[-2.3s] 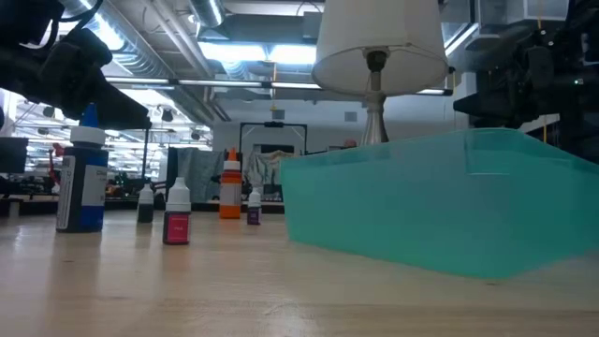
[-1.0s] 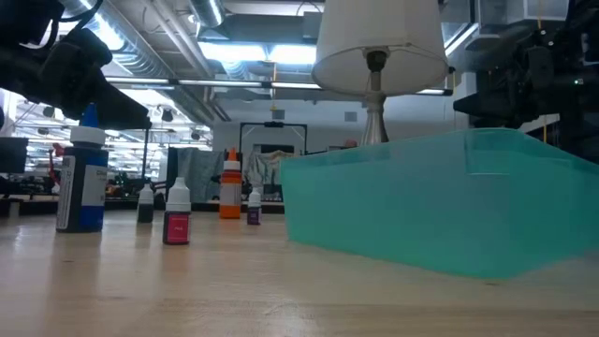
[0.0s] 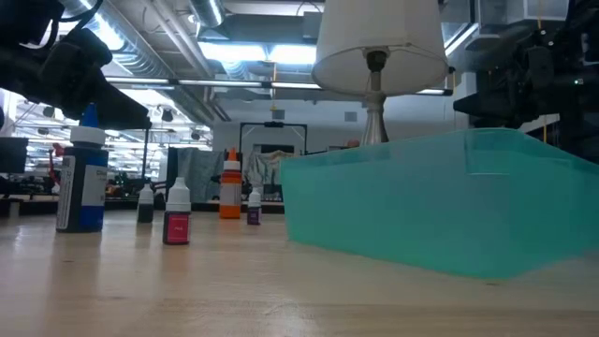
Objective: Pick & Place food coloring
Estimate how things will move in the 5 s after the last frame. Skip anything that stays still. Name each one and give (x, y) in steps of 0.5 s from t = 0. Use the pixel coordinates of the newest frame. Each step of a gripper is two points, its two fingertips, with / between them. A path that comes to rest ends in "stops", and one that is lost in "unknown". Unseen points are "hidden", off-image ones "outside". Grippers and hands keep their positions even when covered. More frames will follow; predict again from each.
robot's right gripper: (459, 111)/(459, 111) (459, 111)/(459, 111) (459, 111)/(459, 111) (459, 110)/(459, 110) (459, 110)/(459, 110) (459, 112)/(459, 112) (472, 92)/(473, 95) (499, 89)/(507, 102) (520, 119)/(530, 128) (521, 142)/(533, 147) (529, 165)/(544, 166)

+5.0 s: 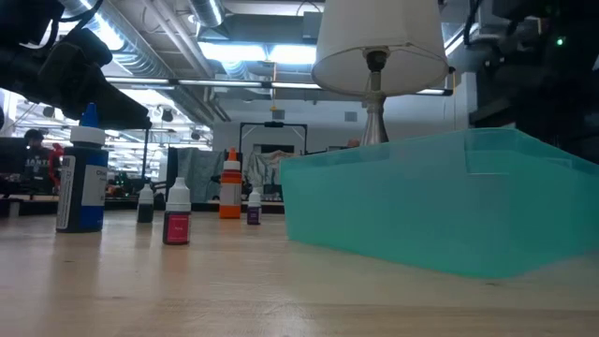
small white-capped food coloring bottle: hidden hidden hidden hidden hidden (510, 135) (519, 138) (535, 142) (551, 147) hidden hidden
robot's right gripper: (529, 165)/(544, 166) (526, 210)/(543, 211) (521, 212)/(537, 212) (526, 213)/(537, 214) (526, 209)/(529, 209) (517, 150)/(519, 150) (530, 102)/(528, 104) (545, 116)/(541, 117) (553, 132)/(548, 132) (581, 184)/(574, 183) (571, 209)/(563, 208)

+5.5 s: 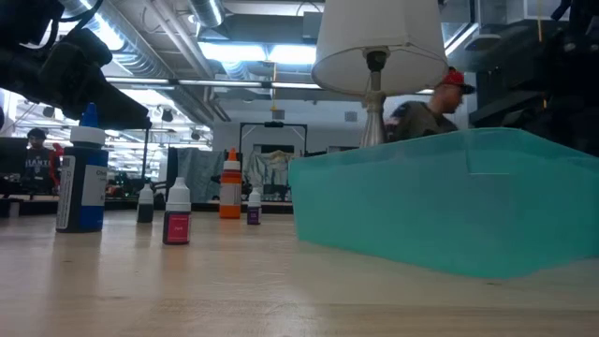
robot's right gripper: (572, 211)/(559, 209) (571, 191)/(558, 190) (547, 135)/(534, 140) (471, 113)/(482, 119) (468, 157)/(484, 160) (442, 187)/(456, 188) (443, 205)/(455, 206) (448, 210)/(459, 210) (453, 210)/(455, 210) (458, 180)/(460, 181) (477, 119)/(478, 120)

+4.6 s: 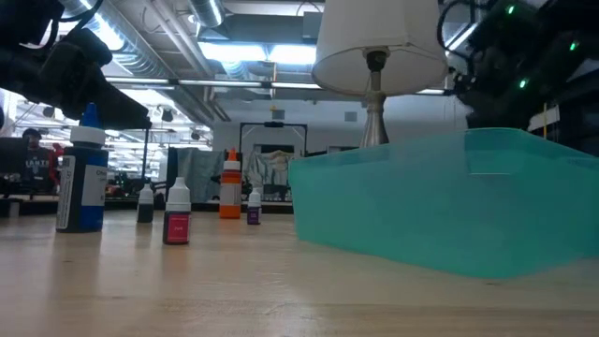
small teal-label food coloring bottle: hidden (475, 115) (497, 113) (511, 139) (548, 146) hidden hidden hidden hidden hidden hidden
robot's right gripper: (464, 168)/(465, 168) (483, 112)/(483, 114) (504, 114)/(502, 116) (523, 145)/(519, 145) (565, 153)/(555, 153) (571, 182)/(560, 181) (559, 192)/(549, 191) (558, 203)/(548, 201) (568, 207)/(543, 203) (564, 156)/(540, 157) outside/(589, 128)

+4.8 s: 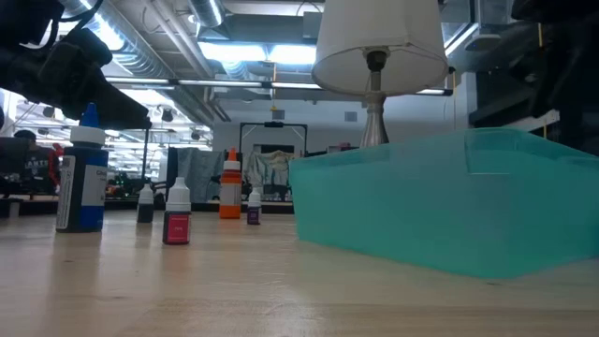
robot's right gripper: (571, 113)/(553, 120) outside outside outside outside outside outside outside outside (511, 136)/(509, 137) (509, 173)/(505, 172)

